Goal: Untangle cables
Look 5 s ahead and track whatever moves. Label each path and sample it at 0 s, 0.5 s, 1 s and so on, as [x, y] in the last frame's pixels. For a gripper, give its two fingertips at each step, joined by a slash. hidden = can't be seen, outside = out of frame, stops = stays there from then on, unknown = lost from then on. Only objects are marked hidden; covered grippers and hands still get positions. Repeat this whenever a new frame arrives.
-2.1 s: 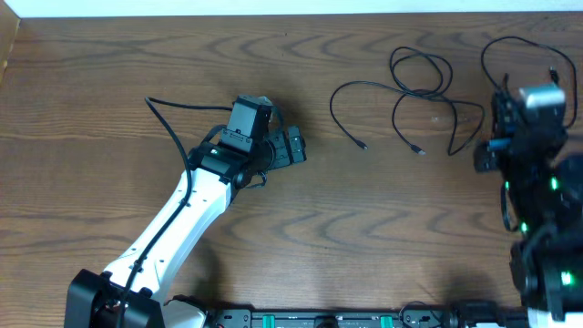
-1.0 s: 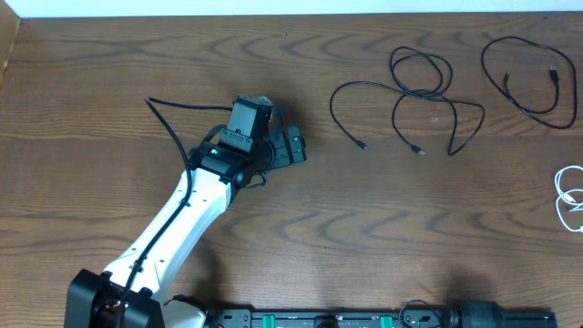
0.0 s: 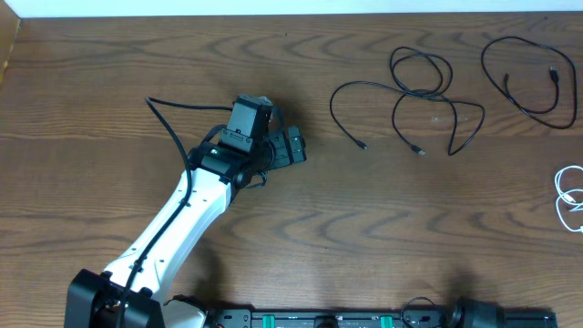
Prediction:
robot's right gripper: outside [514, 325]/outside outside outside [474, 237]/[569, 214] [441, 179]/[503, 164] [449, 172]/[502, 172] [440, 181]/[489, 183] [438, 181]/[488, 182] [433, 183]/[485, 181] [433, 183]/[485, 181]

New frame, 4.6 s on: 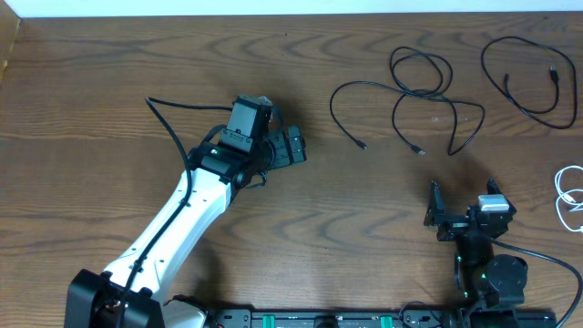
robot's left gripper: [262, 153]/[302, 142] [262, 153]/[302, 142] [262, 153]/[302, 142] [255, 159]/[297, 152] [237, 148]/[282, 157] [198, 175]/[245, 180] [184, 188]/[230, 191] [177, 184]/[225, 187] [173, 185]/[221, 186] stops

